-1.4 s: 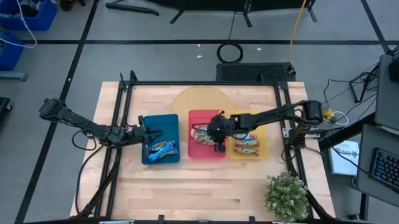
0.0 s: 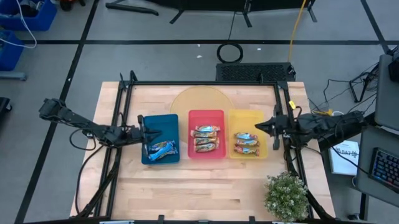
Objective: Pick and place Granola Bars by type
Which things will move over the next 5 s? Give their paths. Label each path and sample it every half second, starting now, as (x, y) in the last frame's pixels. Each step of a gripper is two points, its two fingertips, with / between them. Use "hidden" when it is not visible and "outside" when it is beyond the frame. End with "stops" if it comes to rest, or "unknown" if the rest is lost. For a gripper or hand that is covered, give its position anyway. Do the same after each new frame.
robot's left gripper: (163, 132)/(163, 134) (163, 138)/(163, 138) (159, 139)/(159, 139) (158, 129)/(158, 130) (159, 130)/(159, 130) (153, 133)/(153, 133) (153, 136)/(153, 136) stops
robot's right gripper: (255, 125)/(255, 125) (261, 116)/(261, 116) (263, 119)/(263, 119) (256, 124)/(256, 124) (252, 130)/(252, 130) (252, 130)/(252, 130) (251, 131)/(251, 131) (250, 131)/(250, 131) (251, 128)/(251, 128) stops

